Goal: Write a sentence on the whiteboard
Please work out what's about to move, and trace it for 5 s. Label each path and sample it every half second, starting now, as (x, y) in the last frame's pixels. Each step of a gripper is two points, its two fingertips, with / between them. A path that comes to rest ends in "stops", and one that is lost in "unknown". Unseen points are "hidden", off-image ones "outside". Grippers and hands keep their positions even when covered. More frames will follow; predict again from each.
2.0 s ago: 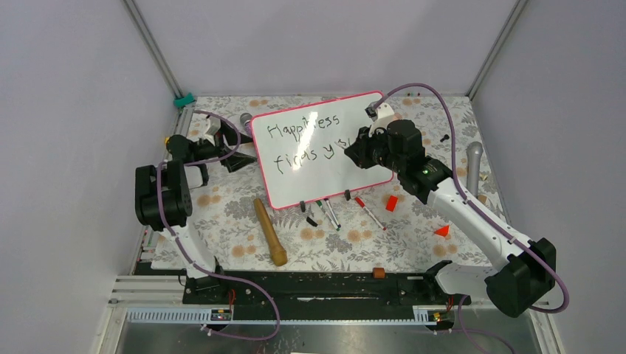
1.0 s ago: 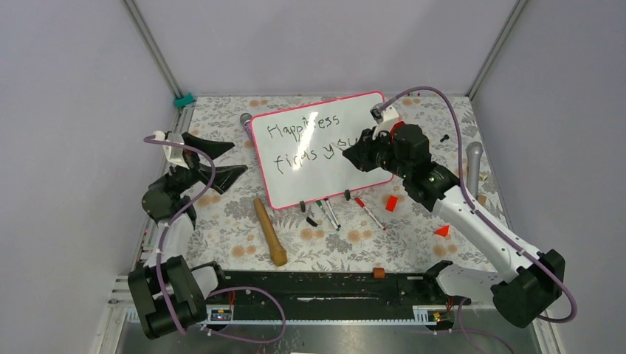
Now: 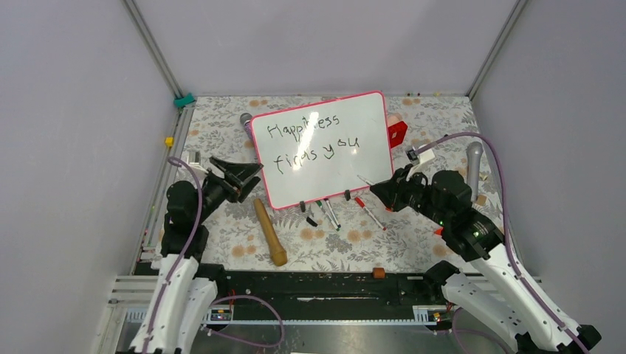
white marker pen: (376, 188) (375, 194) (377, 195) (377, 195) (377, 196) (363, 206) (346, 219) (336, 226) (333, 226) stops
black marker cap: (312, 222) (312, 222) (312, 222) (312, 222) (311, 224) (306, 222) (302, 217) stops
robot's left gripper: (258, 177)/(260, 164) (295, 217)/(310, 205) (308, 218)/(320, 209) (303, 224)/(312, 216) (307, 222)/(308, 221) (302, 212)/(303, 210) stops
robot's right gripper: (371, 186)/(373, 186) (369, 193)/(371, 192) (372, 194)/(373, 193) (372, 194)/(374, 193) (372, 194)/(374, 193) (354, 209)/(356, 208) (331, 222)/(332, 220) (326, 223)/(327, 221) (323, 223)/(324, 222) stops

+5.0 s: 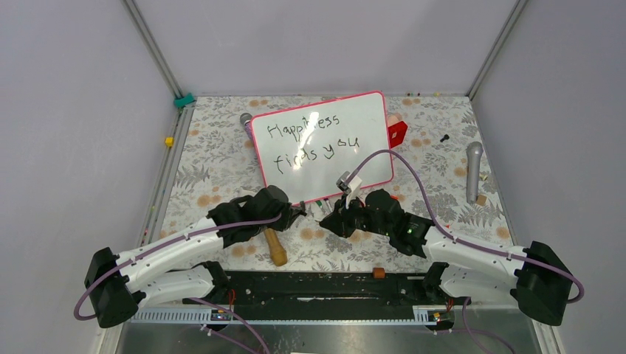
white marker pen: (330, 225) (329, 224) (329, 223) (329, 222) (329, 222) (330, 221) (326, 218) (322, 217) (327, 229) (328, 246) (326, 257)
black marker cap: (302, 212) (302, 212) (302, 212) (302, 211) (303, 211) (307, 210) (305, 207) (302, 208) (308, 224) (310, 241) (307, 250)
robot's left gripper: (298, 211)/(298, 210) (297, 212)/(298, 211) (297, 211)/(297, 209) (298, 210)/(299, 209) (298, 210)/(298, 208) (305, 211)/(306, 209) (306, 207)/(307, 206) (299, 206)/(299, 204) (276, 214)/(284, 190) (239, 202)/(258, 187) (229, 199)/(256, 186)
robot's right gripper: (320, 222)/(322, 221) (321, 220)/(322, 219) (321, 220)/(322, 219) (322, 219)/(323, 217) (321, 219)/(322, 217) (322, 217)/(323, 216) (316, 213)/(318, 211) (310, 212)/(311, 210) (324, 223)/(325, 221) (312, 244)/(329, 237) (333, 205)/(355, 197)

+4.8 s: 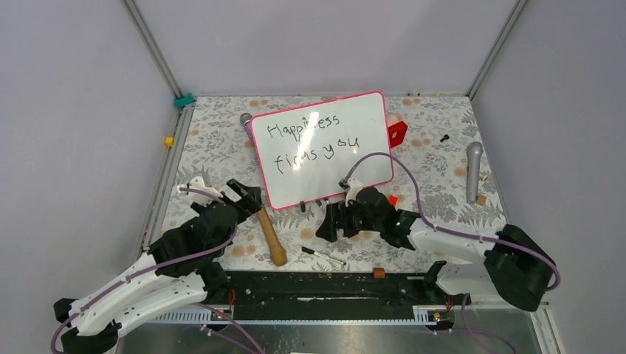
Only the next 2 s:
robot's left gripper: (233, 201)/(258, 188) (228, 184)/(260, 177) (205, 182)/(235, 176) (205, 168)/(230, 163) (212, 172)/(237, 168)
robot's right gripper: (317, 232)/(336, 225) (375, 175)/(404, 174) (407, 169)/(435, 173) stops

